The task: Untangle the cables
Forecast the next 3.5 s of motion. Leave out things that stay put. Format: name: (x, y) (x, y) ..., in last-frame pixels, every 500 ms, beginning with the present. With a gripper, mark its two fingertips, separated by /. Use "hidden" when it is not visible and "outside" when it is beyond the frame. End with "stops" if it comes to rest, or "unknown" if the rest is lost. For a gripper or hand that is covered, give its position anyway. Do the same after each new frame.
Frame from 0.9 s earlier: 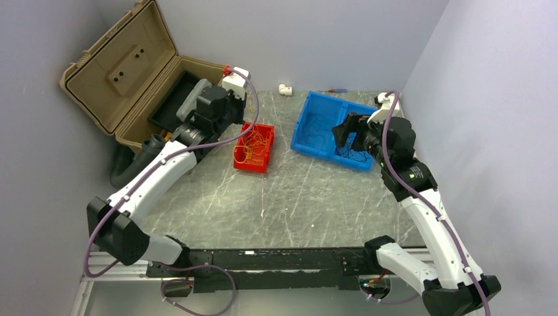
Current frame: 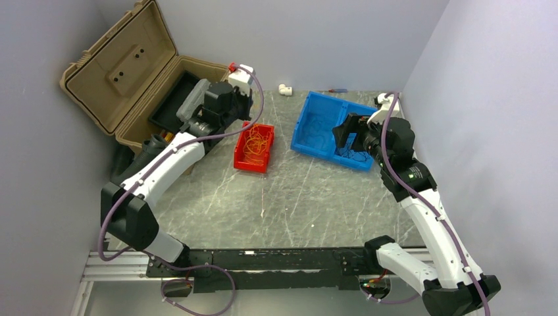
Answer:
robot's left gripper: (252, 101)/(252, 101) (252, 132)/(252, 132) (257, 146)/(257, 147) (240, 124)/(263, 130) (224, 150)/(247, 156) (208, 174)/(232, 178) (187, 175)/(213, 175) (177, 174)/(202, 177)
robot's right gripper: (334, 129)/(358, 129) (334, 130)/(358, 130) (335, 132)/(358, 133) (331, 148)/(354, 149) (335, 159)/(359, 161) (345, 167)/(369, 173) (345, 166)/(371, 169) (358, 160)/(382, 165)

